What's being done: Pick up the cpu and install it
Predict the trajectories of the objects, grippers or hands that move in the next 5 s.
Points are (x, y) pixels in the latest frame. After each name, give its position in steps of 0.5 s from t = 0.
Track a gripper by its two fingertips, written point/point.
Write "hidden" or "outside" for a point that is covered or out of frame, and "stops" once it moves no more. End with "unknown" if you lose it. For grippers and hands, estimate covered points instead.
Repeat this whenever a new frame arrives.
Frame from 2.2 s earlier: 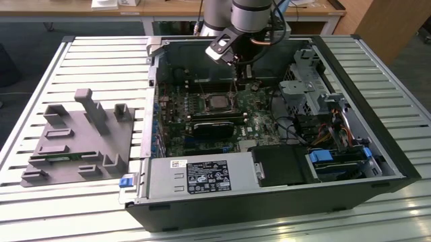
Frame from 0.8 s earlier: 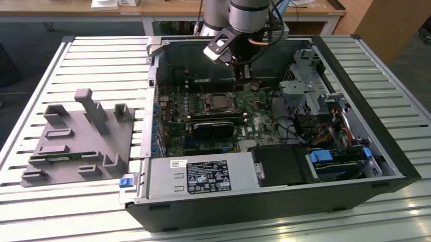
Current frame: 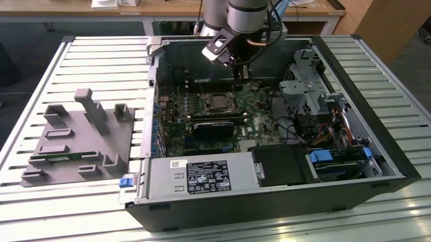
gripper: (238, 98)/(237, 98) (237, 99)/(237, 99) (234, 100)/(234, 100) (233, 102)/(233, 102) (229, 104)/(229, 104) (226, 105)/(226, 105) (223, 106)/(223, 106) (220, 107)/(220, 107) (220, 108)/(220, 108) (218, 109)/(218, 108) (216, 109)/(216, 109)

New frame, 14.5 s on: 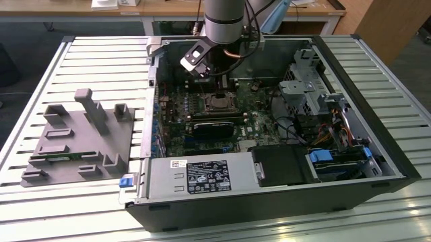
gripper: (221, 106)/(220, 106) (221, 105)/(221, 105) (221, 105)/(221, 105) (221, 104)/(221, 104) (221, 102)/(221, 102) (221, 99)/(221, 99) stops

